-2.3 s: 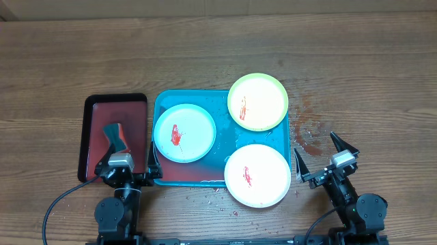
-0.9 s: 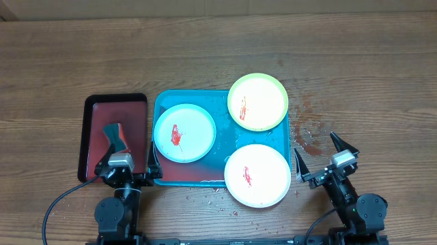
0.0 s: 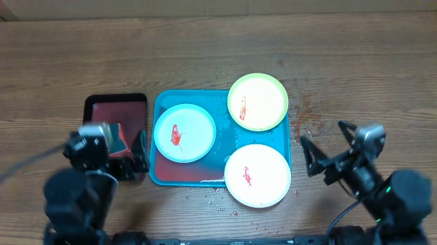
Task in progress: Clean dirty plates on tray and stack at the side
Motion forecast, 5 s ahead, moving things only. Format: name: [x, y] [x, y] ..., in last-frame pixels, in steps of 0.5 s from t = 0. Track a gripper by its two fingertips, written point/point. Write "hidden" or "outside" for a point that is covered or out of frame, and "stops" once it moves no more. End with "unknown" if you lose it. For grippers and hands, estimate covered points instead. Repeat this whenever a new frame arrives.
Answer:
green and pink sponge: [116, 140] [116, 140] [116, 140] [116, 140] [116, 140] [116, 140] [116, 140] [116, 143] [135, 125] [159, 121] [180, 135]
left gripper: [92, 133]/[143, 131] [139, 88]/[139, 120] [128, 73]/[135, 103] [119, 74]/[125, 101] [102, 77]/[110, 102] [100, 109]/[111, 117] [107, 136]/[121, 132] [110, 141]/[123, 138] [129, 124]/[140, 122] [154, 120]/[165, 120] [175, 134]/[186, 135]
right gripper: [302, 137]/[341, 122] [309, 129]/[294, 97] [253, 113]/[243, 95] [226, 128]/[219, 117] [213, 133]/[206, 128] [211, 133]/[204, 129] [211, 133]/[204, 129] [211, 133]/[204, 129] [212, 133]/[205, 129] [213, 133]/[207, 129] [215, 133]/[209, 129]

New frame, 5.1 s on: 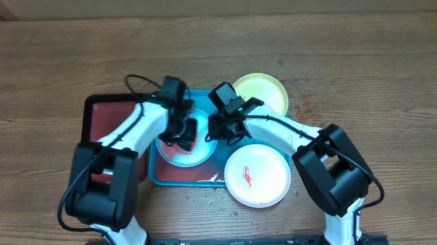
green and pink sponge: [184, 137] [181, 138] [177, 145] [174, 154] [176, 129] [189, 133] [168, 138] [174, 132] [180, 129] [174, 144] [181, 123]
left gripper: [179, 137]/[190, 138] [175, 137]/[187, 138] [172, 143]/[184, 144] [169, 151]/[181, 152] [171, 128]/[183, 130] [184, 131]/[195, 134] [163, 136]/[175, 138] [169, 131]/[181, 133] [174, 128]/[186, 129] [168, 143]/[180, 144] [175, 121]/[187, 122]

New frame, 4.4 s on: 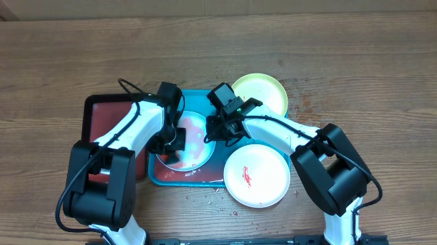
light blue plate: [184, 141] [183, 139] [184, 139] [191, 138] [191, 115] [191, 91] [189, 78] [191, 95] [228, 97] [284, 99] [329, 114]
green and pink sponge: [170, 149] [188, 126] [150, 111] [135, 112] [128, 108] [121, 104] [124, 97] [133, 93] [135, 94] stops
left gripper: [165, 147]/[176, 148] [183, 125]/[195, 126] [145, 109]/[156, 108] [129, 109]/[141, 108] [122, 105]/[134, 104] [115, 102]/[126, 100] [118, 95]/[129, 93] [127, 90]/[138, 89] [129, 92]/[141, 91] stops
right gripper: [214, 134]/[207, 131] [213, 133]/[206, 130] [214, 133]/[207, 129] [220, 135]/[213, 132] [220, 119]/[212, 118] [221, 102]/[212, 105] [221, 92]/[211, 96] [220, 105]/[210, 107] [257, 105]/[249, 103] [314, 112]/[308, 106] [357, 131]/[350, 126]

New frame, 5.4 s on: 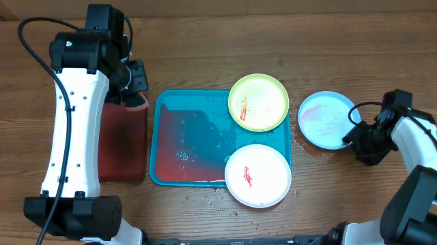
white plate: [257, 176] [257, 176] [257, 176] [254, 175] [233, 160] [201, 137] [196, 135] [195, 135] [193, 135] stops
green and pink sponge: [136, 97] [136, 97] [136, 97] [135, 97] [134, 97] [134, 97] [138, 94] [153, 103] [173, 126] [176, 127] [178, 129]
left gripper: [130, 95]/[141, 94] [130, 95]/[141, 94] [130, 95]/[141, 94] [129, 95]/[140, 94] [128, 95]/[140, 94] [128, 94]/[140, 93] [133, 92]/[145, 91] [148, 101]/[160, 100] [168, 125]/[180, 125] [170, 125]/[182, 126] [173, 128]/[185, 129]
right gripper: [352, 146]/[343, 140] [327, 158]/[316, 152] [292, 170]/[285, 167] [286, 173]/[279, 169] [265, 163]/[258, 159] [233, 146]/[227, 142] [225, 143]/[218, 139] [223, 140]/[216, 135] [224, 140]/[218, 136] [222, 140]/[216, 136] [221, 141]/[214, 137]

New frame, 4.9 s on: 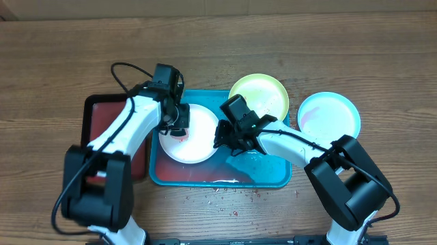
green and pink sponge: [178, 127] [179, 132] [174, 130] [185, 136] [192, 128] [169, 127] [168, 129] [166, 132] [206, 133] [176, 102] [156, 76]
left gripper: [172, 126]/[184, 127] [173, 130]/[185, 131] [169, 128]/[180, 128] [180, 135]/[190, 132] [188, 128]/[197, 126] [165, 125]/[176, 127] [163, 127]/[174, 129] [161, 129]/[173, 131] [201, 134]/[210, 130] [172, 102]/[178, 97] [153, 76]/[157, 71]

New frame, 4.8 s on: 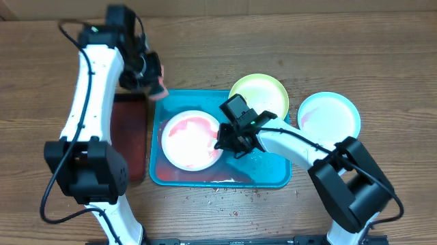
white plate: [193, 140] [199, 133] [204, 116] [203, 104] [232, 102] [282, 105] [332, 108] [328, 120] stops
yellow-green plate: [258, 102] [258, 102] [258, 102] [258, 102] [258, 102] [258, 102] [258, 102] [258, 102] [258, 102] [258, 103] [236, 118]
green and pink sponge: [158, 83] [154, 65] [156, 72] [156, 75] stops
left gripper: [154, 83]/[159, 78] [152, 67]/[154, 60] [153, 73]/[156, 67] [154, 77]/[156, 70] stops
right gripper: [223, 144]/[217, 140] [229, 134]/[221, 133] [234, 122]/[225, 122] [236, 112]/[227, 115] [265, 113]/[256, 115] [312, 119]/[303, 118] [359, 125]/[351, 121] [355, 133]/[343, 125] [304, 120]/[297, 103] [281, 125]/[273, 118] [257, 125]/[249, 119]

